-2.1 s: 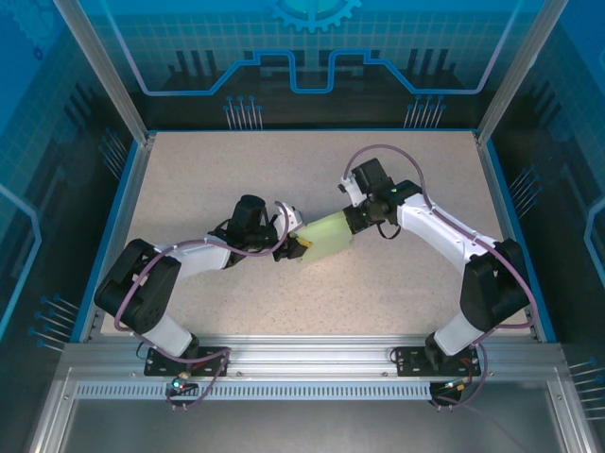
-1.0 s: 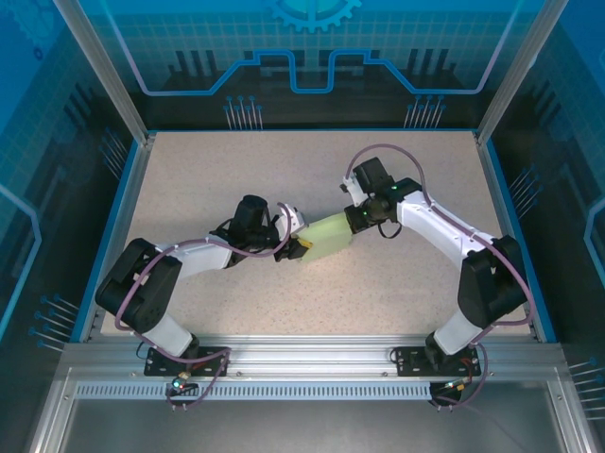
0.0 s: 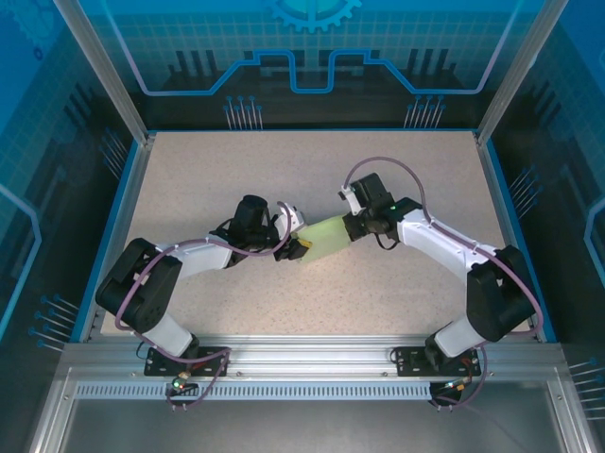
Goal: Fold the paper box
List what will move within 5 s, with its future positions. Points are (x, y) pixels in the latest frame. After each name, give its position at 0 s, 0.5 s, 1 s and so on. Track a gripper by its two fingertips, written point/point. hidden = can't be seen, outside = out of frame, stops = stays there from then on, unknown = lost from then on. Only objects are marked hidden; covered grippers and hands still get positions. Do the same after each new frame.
robot's left gripper: (305, 232)/(310, 245) (302, 223)/(311, 242) (300, 228)/(311, 241) (295, 234)/(300, 239) (298, 235)/(299, 236) (301, 236)/(301, 236) (303, 233)/(303, 233) (304, 232)/(304, 232) (305, 234)/(305, 234) (308, 238)/(308, 238) (307, 240)/(310, 240)
robot's right gripper: (353, 223)/(353, 222) (355, 224)/(356, 224) (357, 225)/(357, 225) (357, 225)/(357, 225) (358, 225)/(358, 225) (359, 226)/(359, 226) (361, 228)/(361, 228) stops

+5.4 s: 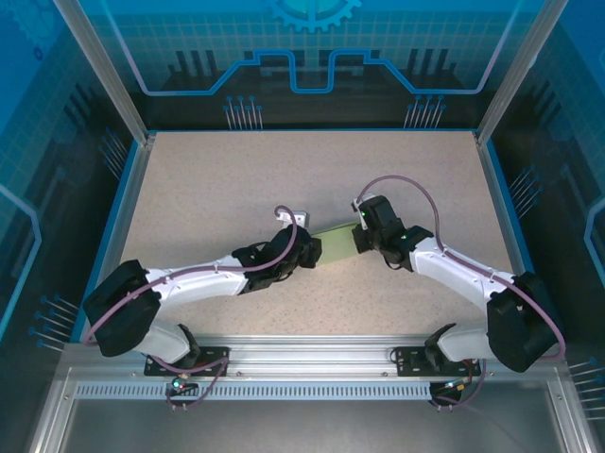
robot's left gripper: (306, 243)/(316, 243) (294, 236)/(314, 237) (292, 233)/(310, 231) (298, 238)/(313, 236) (302, 241)/(317, 240) (303, 243)/(318, 242) (303, 243)/(318, 242) (303, 243)/(318, 242) (299, 243)/(319, 242) (303, 250)/(316, 249) (307, 249)/(317, 247)
robot's right gripper: (363, 229)/(363, 229) (362, 229)/(363, 229) (362, 230)/(362, 230) (362, 230)/(362, 230) (364, 236)/(370, 234) (367, 225)/(380, 220) (358, 229)/(370, 226) (359, 231)/(366, 230) (359, 231)/(367, 230) stops

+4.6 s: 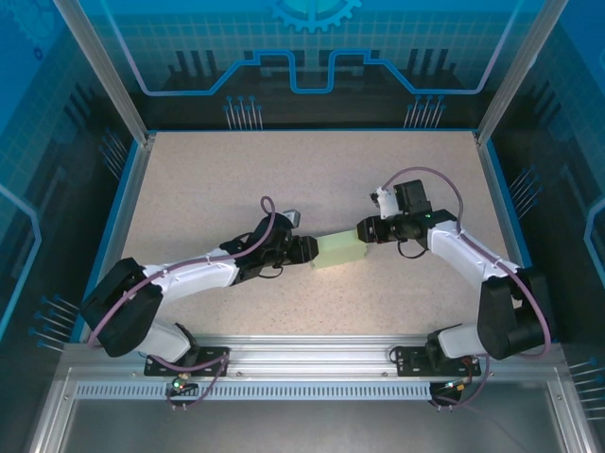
light green paper box: (338, 248) (338, 248) (336, 240) (331, 213) (330, 208) (328, 219) (328, 225) stops
robot's left gripper: (305, 249)/(316, 248) (307, 248)/(317, 247) (305, 242)/(313, 241) (302, 208)/(309, 206) (301, 205)/(309, 204) (298, 235)/(308, 235) (291, 235)/(309, 235) (256, 203)/(285, 206) (214, 203)/(250, 205) (202, 208)/(236, 210) (199, 206)/(232, 207)
robot's right gripper: (359, 232)/(370, 230) (357, 236)/(368, 235) (355, 230)/(364, 229) (349, 200)/(357, 199) (347, 204)/(357, 203) (344, 235)/(354, 234) (357, 237)/(370, 235) (388, 204)/(417, 198) (411, 215)/(449, 214) (401, 226)/(434, 224) (389, 212)/(421, 207)

